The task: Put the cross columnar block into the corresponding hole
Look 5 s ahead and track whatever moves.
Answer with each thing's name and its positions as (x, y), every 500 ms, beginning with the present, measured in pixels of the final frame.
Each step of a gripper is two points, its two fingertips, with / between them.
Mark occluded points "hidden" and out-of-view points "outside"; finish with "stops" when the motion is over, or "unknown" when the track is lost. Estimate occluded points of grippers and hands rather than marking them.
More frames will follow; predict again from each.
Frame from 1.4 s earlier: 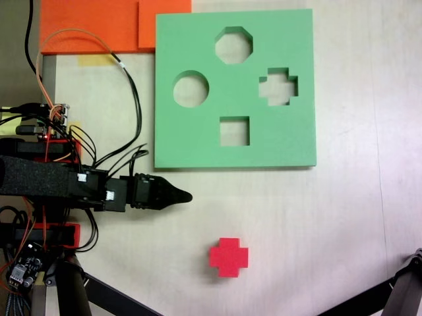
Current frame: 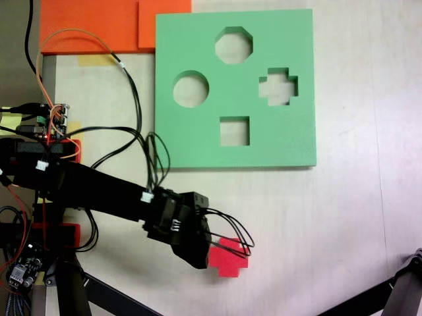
red cross-shaped block: (229, 257) (229, 257) (229, 257) (229, 253) (223, 243) (227, 202) (251, 131) (267, 87) (273, 84) (277, 82) (278, 82)
black robot gripper: (204, 266)/(206, 233) (215, 274)/(217, 236) (226, 282)/(228, 240) (229, 274)/(231, 237) (222, 261)/(224, 227) (224, 221)/(227, 184) (244, 151)/(246, 113) (258, 109)/(260, 69) (264, 106)/(266, 67) (271, 103)/(272, 65) (275, 103)/(275, 66)

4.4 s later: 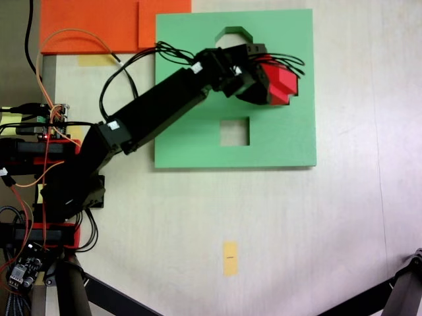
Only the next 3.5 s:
black robot gripper: (270, 103)/(271, 65) (274, 103)/(275, 65) (278, 103)/(278, 66) (269, 105)/(262, 66) (245, 165)/(231, 129) (225, 201)/(212, 176) (210, 198)/(202, 184) (195, 195)/(193, 191)

